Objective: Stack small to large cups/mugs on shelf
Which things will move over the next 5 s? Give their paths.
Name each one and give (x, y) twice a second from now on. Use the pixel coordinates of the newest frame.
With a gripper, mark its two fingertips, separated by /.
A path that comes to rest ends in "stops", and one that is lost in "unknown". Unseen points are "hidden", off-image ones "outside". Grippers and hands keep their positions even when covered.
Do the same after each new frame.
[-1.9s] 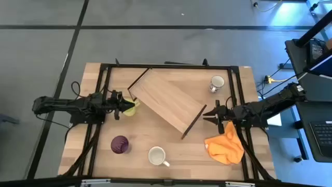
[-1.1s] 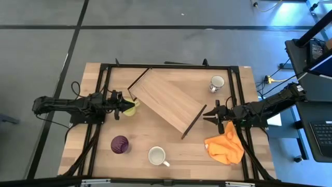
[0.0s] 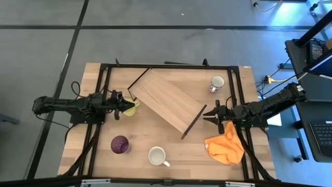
robot's left gripper: (135, 105)/(135, 106) (135, 105)/(135, 106) (135, 105)/(135, 106) (135, 105)/(135, 105) (131, 96)/(130, 96) (119, 92)/(118, 93) (125, 92)/(124, 93) (125, 86)/(125, 87) (119, 75)/(119, 76) stops
robot's right gripper: (203, 119)/(203, 115) (203, 119)/(203, 115) (203, 119)/(203, 115) (203, 119)/(203, 115) (204, 117)/(203, 113) (218, 91)/(219, 88) (220, 78)/(222, 73) (223, 71)/(226, 69) (222, 64)/(224, 63) (222, 63)/(225, 61) (215, 65)/(218, 64)

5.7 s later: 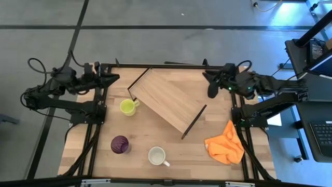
robot's left gripper: (121, 76)/(121, 77) (117, 69)/(118, 70) (117, 69)/(118, 70) (117, 69)/(118, 70) (117, 69)/(118, 70) (117, 69)/(118, 70) (117, 69)/(118, 70) (117, 69)/(118, 70) (117, 69)/(118, 70) (117, 69)/(117, 70) (116, 66)/(117, 67)
robot's right gripper: (201, 74)/(204, 71) (205, 60)/(208, 58) (210, 52)/(213, 50) (206, 57)/(209, 55) (206, 57)/(209, 55) (211, 54)/(214, 53) (217, 63)/(220, 62) (219, 65)/(221, 65) (227, 76)/(230, 76) (219, 67)/(222, 67) (217, 67)/(220, 66)

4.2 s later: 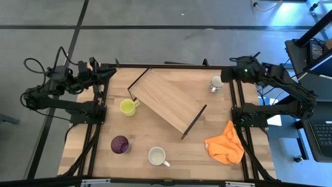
robot's left gripper: (117, 69)/(118, 70) (117, 69)/(117, 70) (119, 67)/(119, 68) (122, 75)/(122, 76) (113, 104)/(113, 105) (112, 124)/(112, 125) (114, 138)/(115, 142) (116, 137)/(117, 141) stops
robot's right gripper: (223, 71)/(226, 71) (220, 66)/(222, 66) (216, 67)/(219, 67) (211, 65)/(214, 64) (207, 68)/(209, 67) stops

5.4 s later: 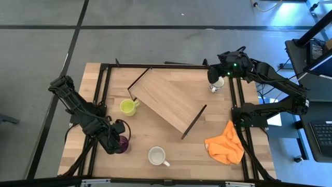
purple plastic cup: (121, 145) (121, 143) (129, 124) (137, 99) (146, 73) (143, 78) stops
robot's left gripper: (117, 136)/(118, 139) (119, 136)/(119, 136) (123, 116)/(123, 116) (141, 88)/(141, 88) (139, 66)/(139, 66) (137, 70)/(137, 70) (138, 71)/(138, 71) (137, 70)/(138, 72) (133, 66)/(135, 67) (125, 75)/(126, 77) (126, 108)/(127, 110)

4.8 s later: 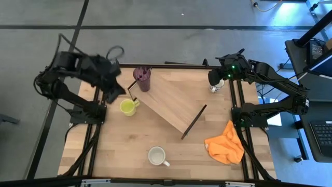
robot's left gripper: (126, 93)/(127, 95) (138, 128)/(138, 130) (138, 143)/(139, 145) (139, 147)/(139, 150) (140, 146)/(140, 149) (145, 152)/(145, 154) (146, 149)/(146, 151) (150, 147)/(151, 148) (149, 147)/(150, 148) (152, 151)/(153, 152) (172, 149)/(173, 151)
robot's right gripper: (209, 72)/(211, 71) (210, 74)/(213, 73) (206, 86)/(208, 84) (201, 104)/(203, 102) (194, 127)/(195, 124) (189, 147)/(190, 145) (186, 144)/(187, 141) (185, 142)/(186, 139) (190, 144)/(191, 142) stops

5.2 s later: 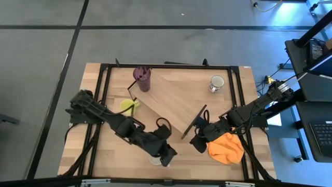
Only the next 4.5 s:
large white mug: (158, 156) hidden (158, 156) (158, 156) (158, 156) (158, 156) (158, 156) (158, 158) (159, 155) (166, 140)
robot's left gripper: (175, 151)/(176, 153) (162, 151)/(164, 153) (148, 157)/(150, 158) (149, 154)/(151, 155) (148, 151)/(150, 152) (149, 151)/(151, 152) (149, 152)/(151, 153) (149, 153)/(150, 153) (152, 148)/(153, 148) (159, 132)/(159, 133)
robot's right gripper: (190, 144)/(192, 142) (192, 145)/(192, 143) (193, 144)/(194, 141) (193, 143)/(194, 140) (193, 143)/(194, 140) (193, 143)/(194, 140) (193, 143)/(194, 140) (193, 143)/(193, 140) (193, 143)/(194, 140) (195, 131)/(196, 128)

